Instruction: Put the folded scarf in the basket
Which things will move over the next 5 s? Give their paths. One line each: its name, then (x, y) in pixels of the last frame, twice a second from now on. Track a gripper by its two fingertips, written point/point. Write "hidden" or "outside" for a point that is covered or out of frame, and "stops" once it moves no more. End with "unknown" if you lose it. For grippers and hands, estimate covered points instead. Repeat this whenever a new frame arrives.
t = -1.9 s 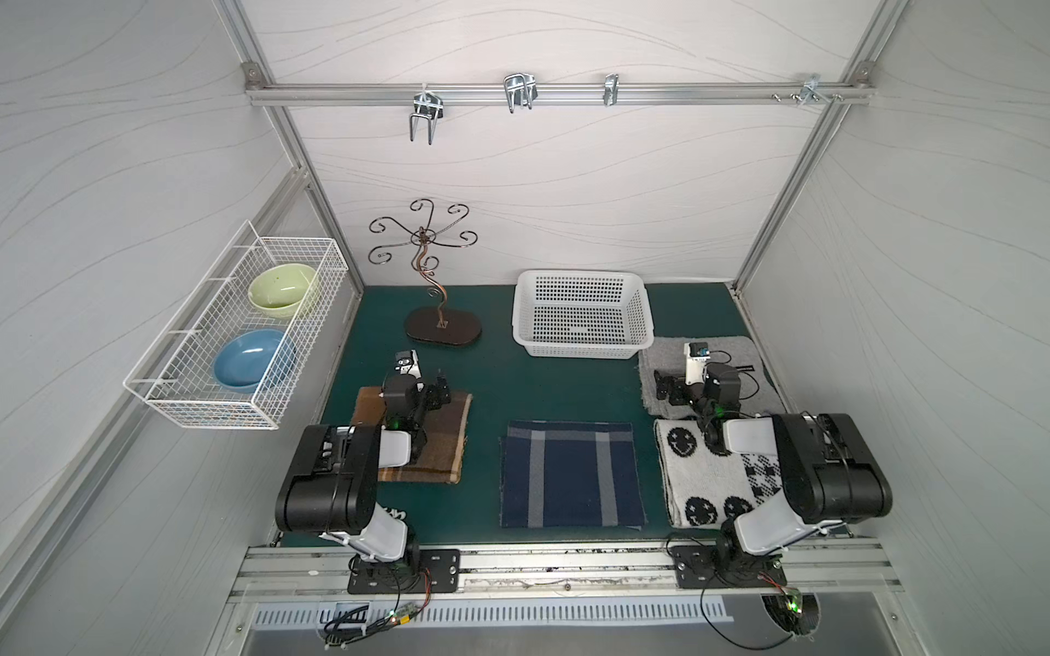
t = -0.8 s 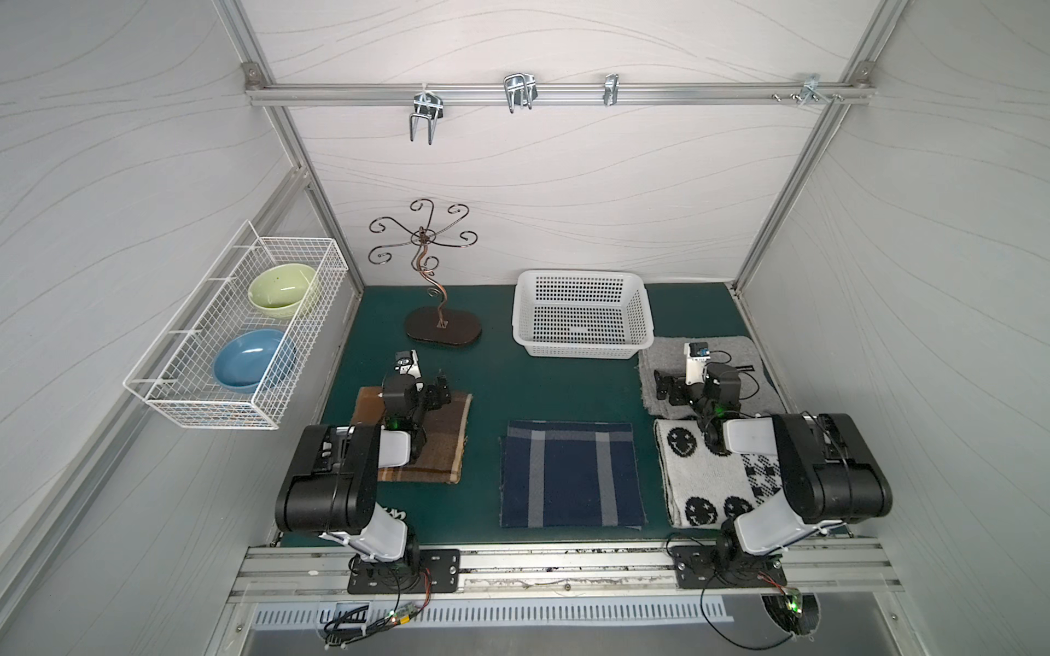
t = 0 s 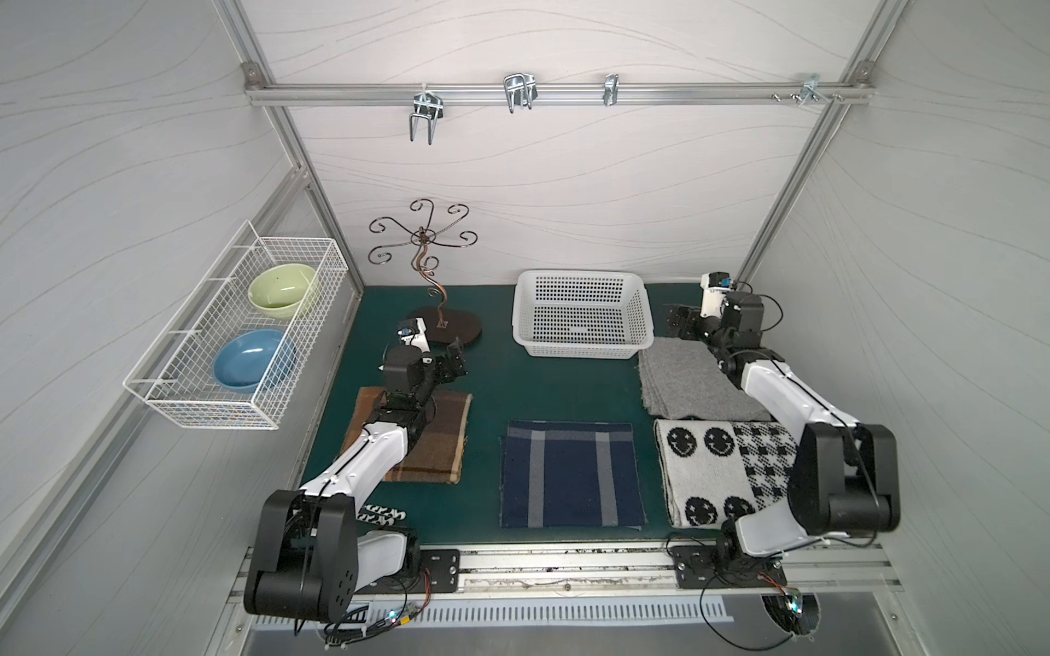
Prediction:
white plastic basket: (582, 313) (579, 313) (574, 324) (566, 344) (563, 351) stops
robot's left gripper: (424, 349)/(461, 343) (475, 353)/(506, 347) (476, 358)/(507, 352) (478, 354)/(506, 348) (488, 360)/(511, 355) (490, 354)/(515, 349) (477, 355)/(508, 350) (465, 419)/(494, 412) (490, 462)/(521, 460) (498, 466)/(528, 463) (527, 463)/(536, 462)
robot's right gripper: (665, 308)/(697, 311) (641, 318)/(656, 322) (632, 331)/(638, 332) (629, 351)/(635, 351) (630, 369)/(641, 371) (628, 382)/(641, 383) (639, 391)/(657, 394) (626, 455)/(646, 458) (622, 470)/(644, 475) (607, 465)/(625, 468) (601, 466)/(605, 466)

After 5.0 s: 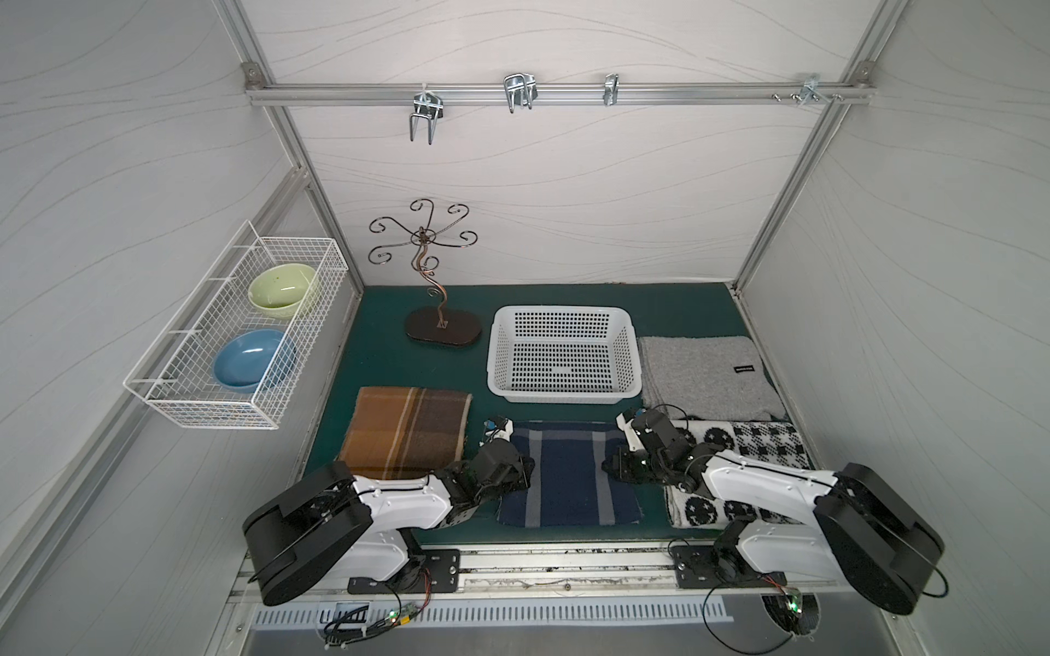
navy striped scarf: (569, 476) (571, 485) (572, 419) (576, 356) (571, 356) (566, 358) stops
robot's left gripper: (528, 464)/(534, 463) (534, 468)/(537, 468) (538, 430)/(541, 430) (535, 341)/(537, 341) (530, 336)/(533, 336) (529, 346)/(532, 346) (528, 352)/(531, 351) (521, 352)/(533, 350) (510, 343)/(527, 340) (522, 347)/(534, 344) (519, 353)/(531, 350)
robot's right gripper: (602, 466)/(605, 466) (603, 470)/(606, 470) (604, 433)/(607, 433) (613, 336)/(616, 337) (600, 337)/(603, 338) (597, 347)/(601, 347) (597, 355)/(601, 355) (596, 358)/(609, 355) (604, 344)/(619, 341) (593, 349)/(597, 348) (599, 357)/(603, 356)

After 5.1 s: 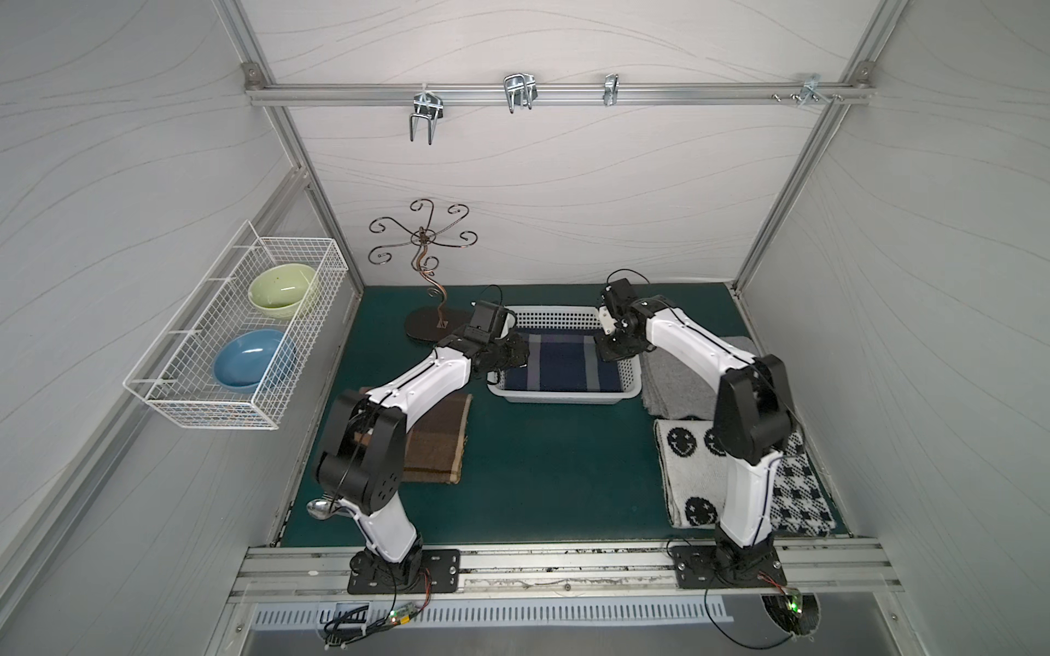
black and white patterned scarf: (742, 477) (742, 477) (740, 476) (705, 474) (663, 473) (636, 471) (625, 471) (626, 471) (616, 471) (581, 469) (578, 468)
robot's left gripper: (517, 355)/(530, 352) (526, 395)/(542, 395) (516, 434)/(532, 434) (512, 447)/(527, 447) (507, 456)/(523, 455) (513, 461)/(532, 459) (534, 463)/(558, 462) (553, 463)/(575, 462) (567, 467)/(570, 466) (520, 465)/(529, 463) (519, 464)/(538, 460)
robot's right gripper: (602, 355)/(610, 353) (636, 422)/(652, 422) (662, 460)/(683, 462) (645, 468)/(653, 467) (565, 466)/(575, 464) (571, 454)/(590, 452) (617, 452)/(637, 452) (620, 454)/(640, 454) stops

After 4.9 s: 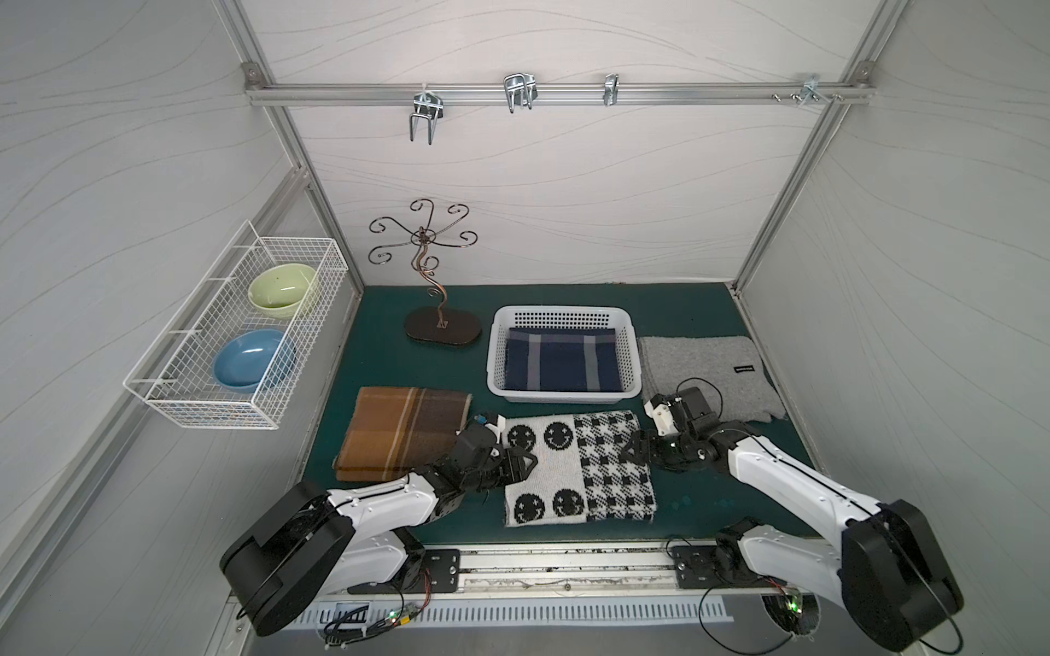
black and white patterned scarf: (577, 469) (580, 467) (579, 468) (580, 452) (574, 380) (570, 359) stops
robot's left gripper: (517, 463)/(535, 459) (528, 460)/(544, 457) (535, 462)/(537, 462) (535, 454)/(537, 453) (532, 364)/(534, 364) (531, 330)/(533, 330) (530, 345)/(533, 344) (526, 348)/(534, 346) (513, 343)/(530, 340) (512, 331)/(528, 328) (522, 353)/(537, 350)
robot's right gripper: (622, 452)/(645, 457) (615, 454)/(638, 459) (611, 458)/(613, 458) (615, 440)/(617, 440) (612, 363)/(614, 363) (606, 334)/(608, 335) (603, 346)/(605, 347) (602, 350)/(609, 351) (608, 348)/(623, 348) (612, 332)/(622, 332) (605, 351)/(612, 351)

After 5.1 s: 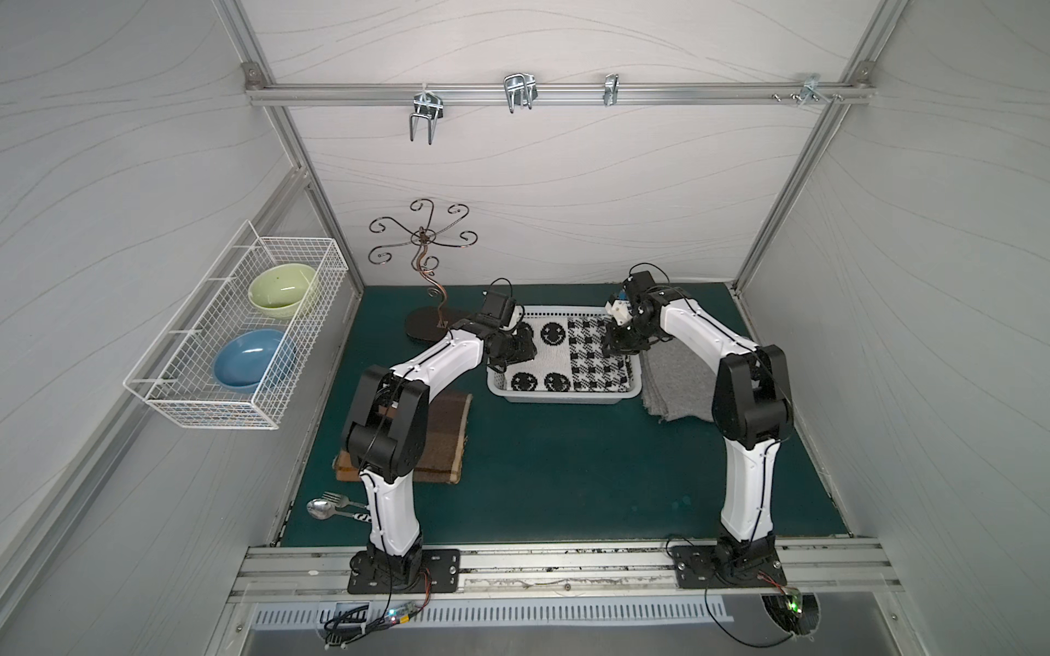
gray scarf: (709, 379) (709, 379) (708, 380) (707, 380) (700, 408) (687, 443) (668, 463) (640, 468) (637, 469) (637, 469) (615, 471)
robot's left gripper: (522, 354)/(537, 351) (516, 367)/(533, 365) (513, 419)/(529, 418) (512, 431)/(528, 430) (510, 438)/(526, 437) (512, 448)/(528, 446) (516, 457)/(533, 455) (515, 463)/(532, 462) (553, 451)/(573, 453) (567, 446)/(591, 450) (564, 455)/(565, 455)
robot's right gripper: (604, 351)/(611, 351) (638, 347)/(652, 349) (656, 385)/(674, 389) (654, 404)/(666, 404) (658, 440)/(662, 440) (634, 477)/(638, 477) (600, 493)/(607, 491) (563, 476)/(581, 471) (623, 450)/(641, 450) (626, 463)/(644, 462) (624, 467)/(642, 467)

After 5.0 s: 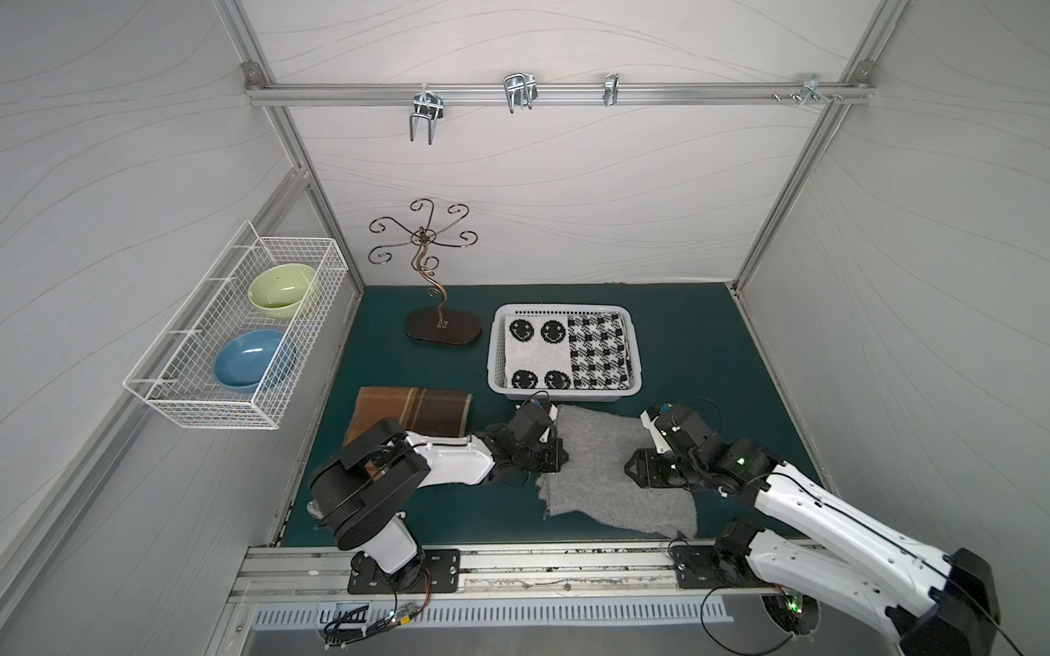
gray scarf: (615, 471) (573, 469) (571, 469) (565, 468) (563, 467) (566, 430) (566, 387) (566, 348) stops
robot's left gripper: (564, 455)/(565, 455) (516, 463)/(522, 462) (497, 463)/(521, 460) (517, 452)/(534, 449) (524, 457)/(526, 456) (531, 406)/(533, 405) (536, 326)/(539, 325) (531, 340)/(536, 338) (519, 338)/(537, 334) (498, 358)/(518, 354) (522, 376)/(540, 372)
robot's right gripper: (624, 467)/(642, 467) (619, 455)/(640, 458) (616, 458)/(637, 465) (591, 456)/(608, 461) (591, 463)/(593, 464) (597, 402)/(600, 402) (601, 329)/(604, 330) (596, 336)/(601, 337) (600, 337)/(613, 339) (612, 335)/(627, 338) (615, 343)/(631, 346)

